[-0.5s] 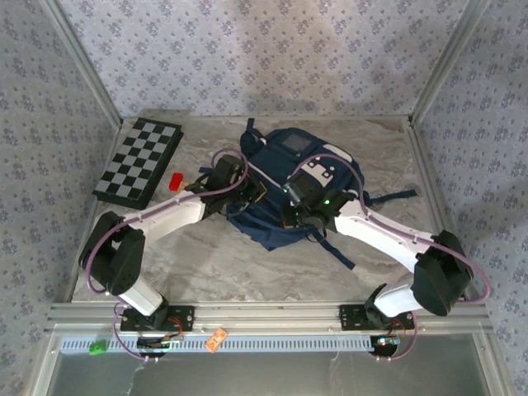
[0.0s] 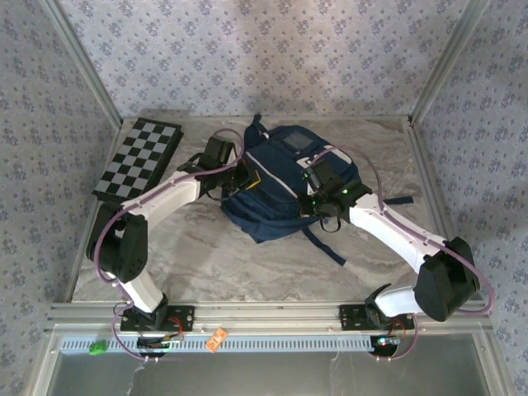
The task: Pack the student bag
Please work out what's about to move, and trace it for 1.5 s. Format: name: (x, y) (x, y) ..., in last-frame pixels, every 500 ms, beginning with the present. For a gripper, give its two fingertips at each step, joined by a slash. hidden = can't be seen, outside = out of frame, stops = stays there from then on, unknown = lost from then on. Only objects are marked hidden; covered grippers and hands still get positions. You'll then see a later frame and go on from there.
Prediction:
robot's left gripper: (256, 180)/(256, 180) (173, 182)/(200, 169) (135, 210)/(164, 202) (144, 194)/(172, 190)
robot's right gripper: (303, 206)/(305, 206) (350, 188)/(380, 197) (367, 197)/(394, 206) (350, 189)/(378, 190)

